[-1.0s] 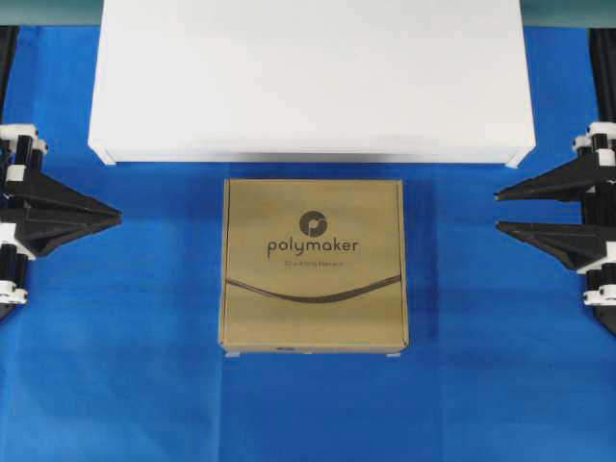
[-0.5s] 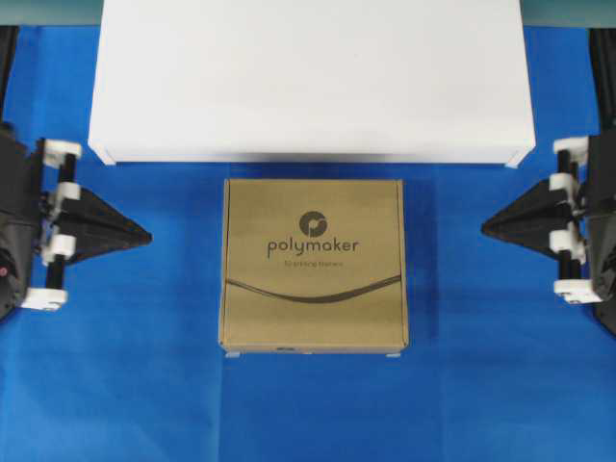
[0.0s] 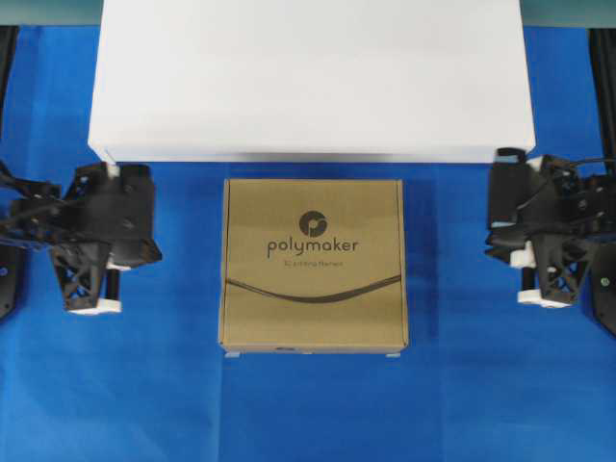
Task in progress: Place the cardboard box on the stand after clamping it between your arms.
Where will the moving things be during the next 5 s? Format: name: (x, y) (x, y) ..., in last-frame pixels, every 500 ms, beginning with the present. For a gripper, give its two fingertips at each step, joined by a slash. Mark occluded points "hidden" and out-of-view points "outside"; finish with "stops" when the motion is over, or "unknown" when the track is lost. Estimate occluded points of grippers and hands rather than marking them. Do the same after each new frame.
brown cardboard box: (314, 265) (314, 265) (314, 265) (312, 265) (319, 263) (320, 236) (320, 209) (318, 165) (328, 122) (327, 90) (319, 62)
robot's left gripper: (166, 250)/(166, 256) (191, 235)/(188, 287) (226, 232)/(223, 293) (240, 233)/(237, 293) (250, 228)/(247, 290) (239, 195)/(237, 265) (235, 171)/(235, 241) (238, 123)/(239, 189) (254, 79)/(257, 144) (257, 42)/(263, 106) (247, 11)/(256, 74)
robot's right gripper: (479, 249)/(480, 245) (460, 286)/(465, 225) (420, 288)/(426, 230) (383, 285)/(389, 228) (393, 285)/(399, 227) (406, 265)/(410, 199) (409, 239)/(413, 173) (407, 190)/(412, 128) (409, 148)/(417, 87) (407, 126)/(413, 69) (394, 78)/(401, 22)

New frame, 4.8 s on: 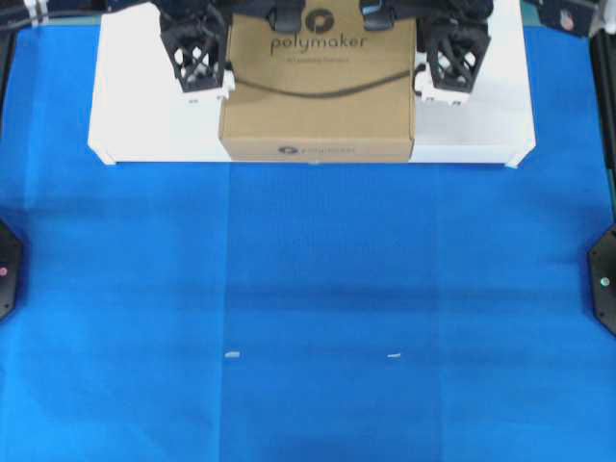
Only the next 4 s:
brown cardboard box: (320, 66) (318, 55) (319, 47) (322, 50) (325, 52) stops
robot's left gripper: (247, 27)/(255, 90) (252, 12)/(259, 75) (252, 1)/(261, 63) (246, 4)/(255, 66) (227, 11)/(240, 72) (170, 2)/(189, 65) (176, 38)/(191, 113) (133, 104)/(141, 186) (124, 123)/(130, 204)
robot's right gripper: (398, 93)/(405, 36) (392, 78)/(399, 22) (393, 73)/(400, 19) (398, 80)/(406, 28) (419, 78)/(430, 26) (463, 68)/(479, 13) (473, 105)/(497, 40) (516, 190)/(528, 117) (534, 211)/(541, 136)

